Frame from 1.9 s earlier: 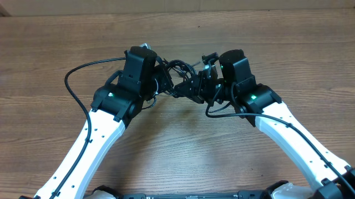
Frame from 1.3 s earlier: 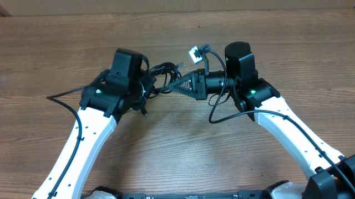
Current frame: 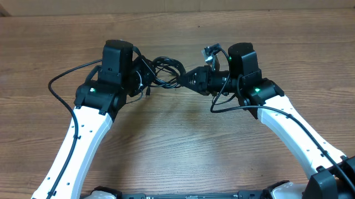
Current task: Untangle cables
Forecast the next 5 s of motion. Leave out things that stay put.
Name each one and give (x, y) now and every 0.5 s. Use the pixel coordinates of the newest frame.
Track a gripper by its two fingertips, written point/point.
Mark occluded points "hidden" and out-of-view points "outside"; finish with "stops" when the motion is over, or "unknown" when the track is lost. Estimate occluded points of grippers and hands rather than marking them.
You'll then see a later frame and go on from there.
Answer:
black USB cable: (164, 74) (166, 77) (165, 79) (171, 76) (178, 76) (180, 75) (184, 76) stops
black cable with silver plug: (162, 75) (164, 78) (164, 79) (170, 77) (177, 77) (179, 75) (183, 76) stops
black cable with black plugs: (161, 77) (163, 79) (163, 80) (170, 77) (176, 76) (178, 73) (182, 75) stops
robot's left gripper: (153, 69)/(153, 69) (154, 71)/(155, 71) (154, 72)/(154, 72) (160, 68)/(160, 68) (170, 67)/(170, 67) (176, 67)/(176, 67) (179, 68)/(179, 68) (176, 67)/(177, 67) (175, 66)/(176, 66) stops
robot's right gripper: (179, 80)/(181, 81) (182, 85)/(186, 88) (202, 79)/(212, 85) (190, 85)/(196, 87) (187, 89)/(191, 92) (186, 89)/(190, 92) (182, 83)/(186, 85) (188, 84)/(190, 85) (187, 86)/(189, 88) (185, 87)/(186, 88) (183, 84)/(183, 85)

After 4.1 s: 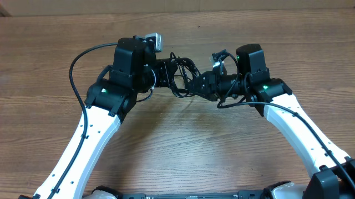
black USB cable: (184, 76) (183, 77) (183, 77) (181, 79) (177, 78) (174, 87) (179, 77) (183, 87) (179, 88) (178, 85) (177, 86)
black cable with silver plug: (183, 76) (182, 77) (182, 78) (180, 79) (179, 77) (183, 93) (187, 82) (192, 90) (190, 91) (189, 88) (187, 89)
black cable with black plugs: (182, 76) (181, 76) (181, 77) (179, 79) (175, 80) (172, 88) (177, 78) (181, 86) (178, 86) (176, 83) (175, 82)
robot's left gripper: (175, 66)/(176, 66) (174, 66)/(174, 66) (173, 67)/(174, 67) (179, 70)/(180, 70) (160, 80)/(160, 80) (160, 83)/(160, 83) (171, 74)/(171, 73) (172, 92)/(173, 89) (169, 92)/(169, 90) (177, 67)/(177, 67) (164, 91)/(173, 77)
robot's right gripper: (187, 87)/(189, 89) (184, 87)/(185, 88) (183, 84)/(184, 85) (181, 81)/(182, 81) (192, 74)/(192, 74) (217, 69)/(217, 68) (220, 70)/(224, 72) (219, 83)/(227, 86) (220, 87)/(228, 91) (219, 89)/(228, 93) (219, 91)/(229, 95)

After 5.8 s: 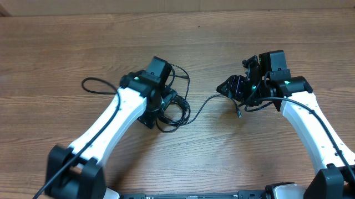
black USB cable: (174, 109) (174, 109) (174, 110) (175, 111) (175, 111) (175, 111) (170, 105) (163, 95) (157, 80) (158, 89) (156, 94)
black cable with silver plug: (185, 111) (185, 111) (184, 113) (185, 113) (185, 112) (185, 112) (180, 110) (172, 103) (165, 88) (167, 97) (165, 99)
black cable with black plugs: (172, 99) (171, 99) (171, 100) (171, 100) (171, 99) (171, 99) (167, 96) (161, 89) (157, 78) (155, 92) (152, 98)
robot's left gripper: (153, 121)/(168, 100) (156, 132)/(169, 117) (162, 127)/(163, 126) (161, 133)/(168, 115) (158, 130)/(175, 111) (160, 102)/(182, 90) (177, 109)/(189, 100) (170, 82)/(171, 82) (161, 64)/(161, 63) (157, 77)/(157, 77) (151, 77)/(151, 76)
robot's right gripper: (219, 90)/(231, 95) (220, 90)/(232, 95) (220, 90)/(233, 95) (220, 91)/(234, 96) (221, 90)/(234, 96) (222, 90)/(237, 95) (222, 90)/(238, 96) (223, 91)/(237, 97) (210, 93)/(220, 99) (207, 91)/(217, 101) (199, 106)/(203, 106)

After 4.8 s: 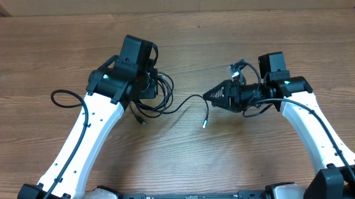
black USB cable: (156, 94) (156, 94) (156, 95) (158, 99) (160, 98) (151, 97) (146, 95) (151, 86) (163, 74) (179, 72) (182, 75)
black cable with silver plug: (165, 99) (165, 98) (165, 99) (166, 102) (167, 96) (157, 90) (158, 89) (162, 87) (171, 86) (183, 86) (186, 89)
black cable with black plugs: (152, 98) (152, 98) (152, 99) (155, 104) (162, 106) (180, 102) (185, 103) (186, 100) (190, 95) (199, 92) (201, 93)
robot's left gripper: (153, 77)/(153, 77) (151, 78)/(151, 77) (153, 79)/(153, 78) (152, 81)/(152, 80) (155, 90)/(155, 89) (138, 89)/(138, 88) (133, 87)/(133, 86) (148, 61)/(149, 60) (164, 63)/(165, 63) (182, 72)/(183, 72) (191, 77)/(191, 78)
robot's right gripper: (205, 98)/(212, 103) (181, 110)/(184, 108) (161, 108)/(167, 108) (173, 118)/(173, 118) (201, 111)/(201, 111) (253, 101)/(257, 104) (252, 94)/(263, 101) (210, 92)/(224, 93) (208, 92)/(219, 91) (205, 83)/(214, 83) (206, 75)/(215, 78)

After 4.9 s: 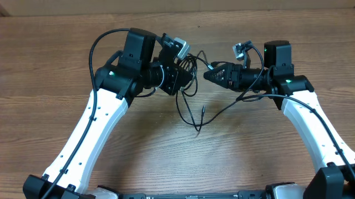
black USB cable: (185, 75) (174, 78) (166, 87) (167, 90) (171, 91) (187, 84) (204, 76) (218, 75) (216, 83) (203, 90) (210, 83)
black cable with silver plug: (188, 88) (180, 93) (177, 95) (179, 98) (181, 100) (184, 99) (170, 103) (150, 108) (124, 113) (101, 118) (115, 109)
black cable with black plugs: (202, 92) (196, 97) (191, 103) (191, 103) (192, 103) (195, 100) (191, 94) (171, 92) (128, 95) (102, 96) (123, 84)
robot's left gripper: (190, 76)/(190, 76) (173, 72)/(174, 72) (159, 74)/(159, 73) (157, 77)/(157, 76) (168, 77)/(168, 77) (174, 80)/(175, 78) (175, 80)/(175, 79) (165, 83)/(165, 82) (121, 80)/(122, 80) (83, 89)/(84, 89) (120, 74)/(121, 74)
robot's right gripper: (206, 76)/(214, 79) (208, 83)/(219, 89) (209, 98)/(220, 105) (192, 89)/(206, 89) (183, 90)/(191, 88) (213, 82)/(213, 82) (254, 80)/(254, 80) (302, 85)/(302, 85) (332, 106)/(332, 106) (326, 106)/(327, 106) (265, 77)/(270, 83)

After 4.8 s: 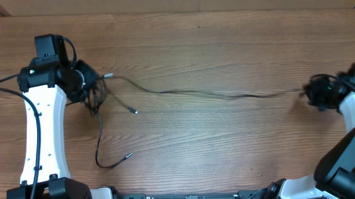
black USB cable: (204, 93) (214, 75) (214, 72) (214, 75) (212, 78) (211, 81) (214, 82) (215, 83) (216, 82) (226, 79) (248, 82)
black cable with silver plug: (101, 118) (127, 104) (143, 103) (157, 104) (137, 121) (115, 136) (115, 136) (118, 136) (119, 134) (120, 130) (122, 124)
black cable with black plugs: (101, 95) (141, 80) (161, 85) (177, 94) (159, 107) (140, 119) (141, 120) (144, 120) (146, 119) (146, 116) (146, 113)
robot's left gripper: (95, 81)/(95, 81) (147, 77)/(147, 76) (159, 78)/(159, 78) (170, 90)/(170, 91) (141, 104)/(141, 104) (138, 114)/(139, 114) (137, 114)/(138, 114) (143, 114)/(144, 114) stops
robot's right gripper: (301, 86)/(303, 89) (228, 78)/(241, 85) (215, 68)/(222, 80) (206, 59)/(213, 66) (198, 67)/(206, 75) (178, 85)/(187, 93) (146, 93)/(153, 103) (137, 96)/(145, 107) (137, 99)/(137, 100) (171, 76)/(171, 76) (250, 65)/(250, 65)

